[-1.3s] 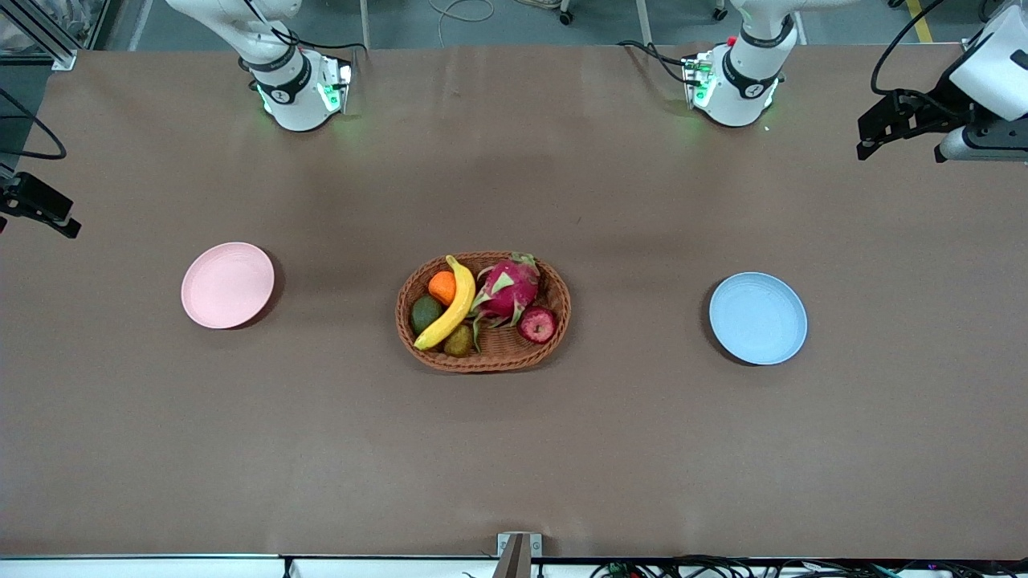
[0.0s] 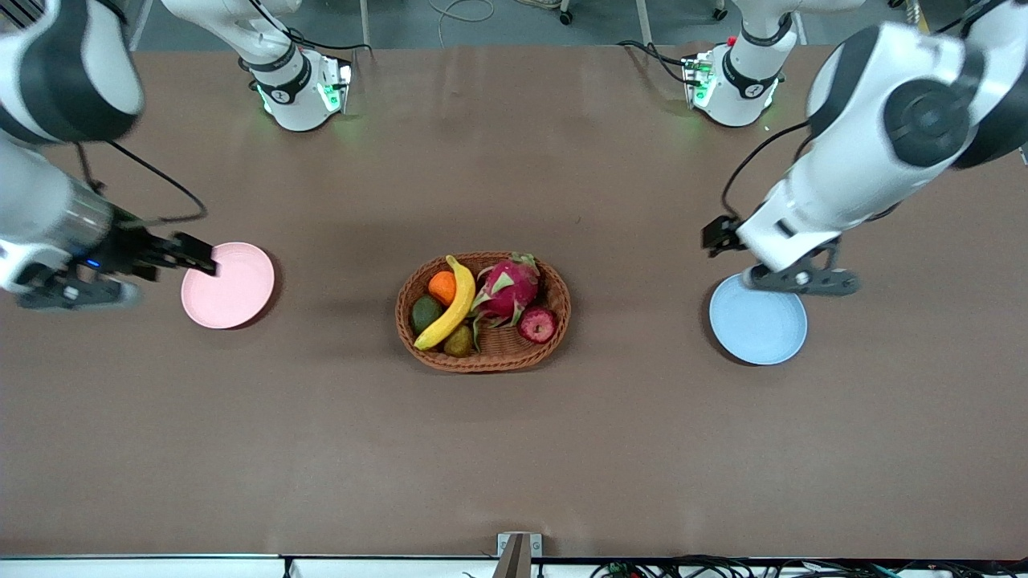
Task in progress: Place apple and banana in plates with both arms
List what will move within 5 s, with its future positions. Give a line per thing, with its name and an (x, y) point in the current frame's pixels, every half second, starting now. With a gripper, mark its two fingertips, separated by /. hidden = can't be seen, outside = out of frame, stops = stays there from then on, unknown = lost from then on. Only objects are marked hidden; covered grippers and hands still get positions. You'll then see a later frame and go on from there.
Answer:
yellow banana: (453, 305) (453, 305) (453, 305) (453, 305) (453, 305) (453, 305) (453, 305) (453, 305) (454, 306) (456, 308) (418, 304)
red apple: (538, 326) (538, 326) (538, 326) (538, 326) (538, 326) (538, 326) (548, 326) (664, 329) (719, 316) (755, 303) (755, 310)
robot's left gripper: (710, 254)/(769, 258) (601, 294)/(652, 290) (548, 323)/(589, 303) (524, 332)/(557, 305) (522, 335)/(553, 307) (516, 335)/(543, 309) (522, 339)/(547, 315) (641, 341)/(668, 313) (730, 328)/(761, 308) (739, 311)/(770, 295) (740, 327)/(778, 307)
robot's right gripper: (166, 278)/(221, 273) (349, 302)/(397, 312) (404, 306)/(439, 330) (429, 312)/(455, 333) (431, 311)/(456, 332) (434, 309)/(459, 331) (437, 308)/(461, 329) (439, 311)/(459, 329) (440, 311)/(459, 329) (446, 318)/(459, 329) (425, 316)/(440, 326)

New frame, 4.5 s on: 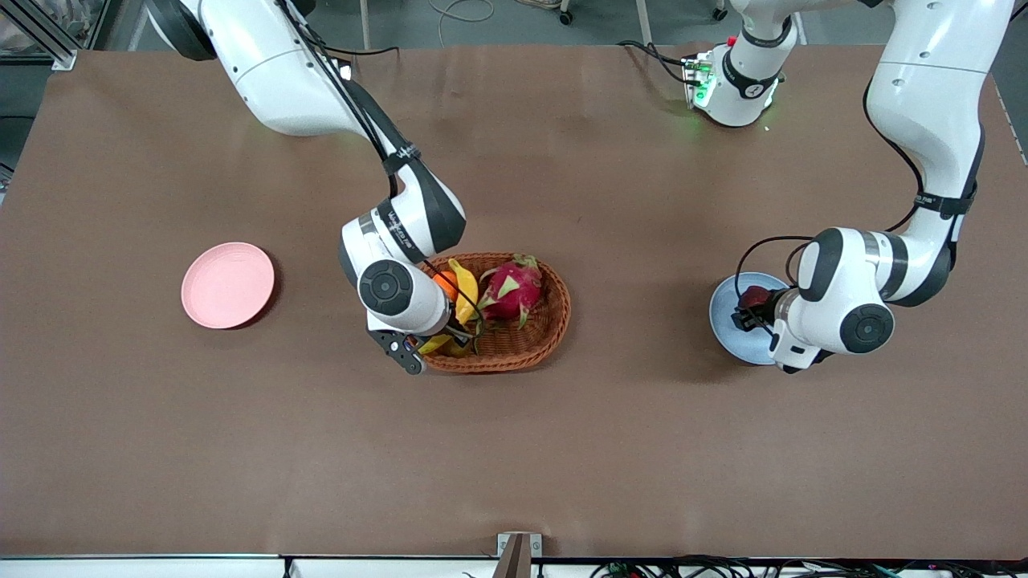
yellow banana: (456, 308) (415, 304) (305, 299) (271, 292) (244, 284) stops
robot's left gripper: (739, 312)/(771, 296) (741, 330)/(780, 310) (792, 337)/(842, 319) (855, 264)/(921, 255) (877, 176)/(953, 172) (865, 164)/(937, 164) (857, 164)/(929, 164) (859, 164)/(931, 164) (860, 164)/(932, 164) (871, 163)/(943, 162) (872, 163)/(944, 161)
robot's right gripper: (446, 318)/(459, 329) (418, 315)/(433, 324) (299, 308)/(317, 313) (227, 274)/(244, 274) (225, 277)/(241, 276) (227, 286)/(242, 287) (202, 290)/(234, 291) (59, 268)/(113, 271) (2, 264)/(67, 267) outside/(60, 253) outside/(50, 251)

